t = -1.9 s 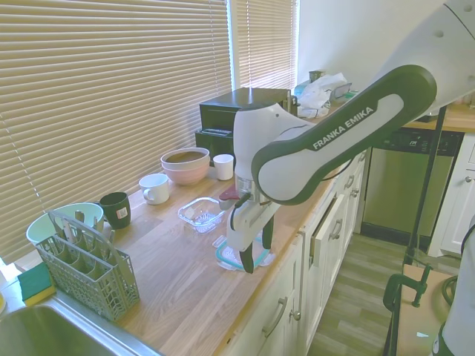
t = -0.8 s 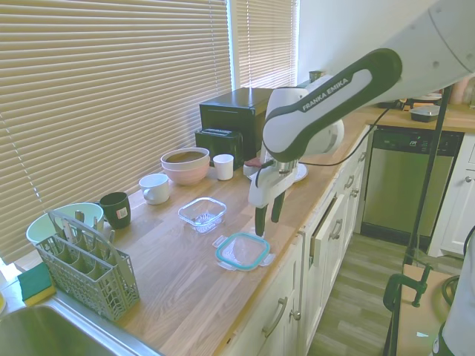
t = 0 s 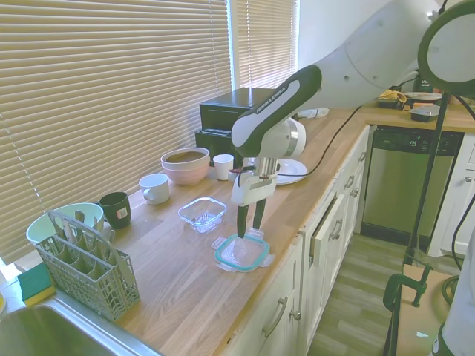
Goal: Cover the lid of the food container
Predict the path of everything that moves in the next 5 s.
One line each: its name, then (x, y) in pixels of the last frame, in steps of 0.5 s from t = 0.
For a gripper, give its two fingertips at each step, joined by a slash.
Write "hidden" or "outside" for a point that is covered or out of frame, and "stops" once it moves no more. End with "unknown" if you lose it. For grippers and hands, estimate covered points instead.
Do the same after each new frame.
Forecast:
clear lid with teal rim: (243, 252) (241, 253) (241, 253) (241, 254) (240, 254) (240, 256) (245, 252) (252, 235) (261, 219) (268, 205) (261, 187)
gripper: (255, 229)/(242, 236) (253, 235)/(240, 241) (253, 235)/(240, 241) (254, 235)/(240, 241) (256, 237)/(247, 240) (255, 239)/(252, 240) (256, 236)/(256, 236) (261, 210)/(261, 210) (265, 194)/(265, 194) (273, 180)/(273, 180) (261, 162)/(261, 162)

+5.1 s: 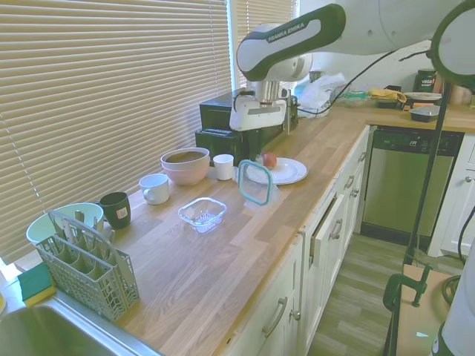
clear lid with teal rim: (255, 182) (244, 175) (234, 175) (222, 179) (226, 173) (223, 176) (218, 180) (222, 178) (228, 175) (224, 182) (217, 181)
gripper: (255, 159)/(255, 159) (242, 151)/(242, 151) (230, 152)/(230, 152) (219, 155)/(219, 155) (224, 148)/(224, 148) (227, 153)/(227, 153) (216, 155)/(216, 155) (219, 153)/(219, 153) (225, 152)/(225, 152) (222, 158)/(222, 158) (211, 158)/(211, 158)

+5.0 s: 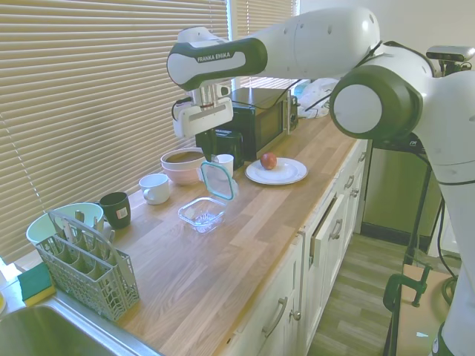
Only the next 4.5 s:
clear lid with teal rim: (217, 181) (208, 184) (203, 191) (200, 198) (198, 203) (196, 205) (201, 205) (207, 206) stops
gripper: (211, 158)/(211, 158) (196, 166)/(196, 166) (186, 183)/(186, 183) (179, 191)/(179, 191) (177, 202)/(177, 202) (174, 212)/(174, 212) (179, 214)/(179, 214) (187, 207)/(187, 207) (189, 210)/(189, 210) (192, 209)/(187, 213)

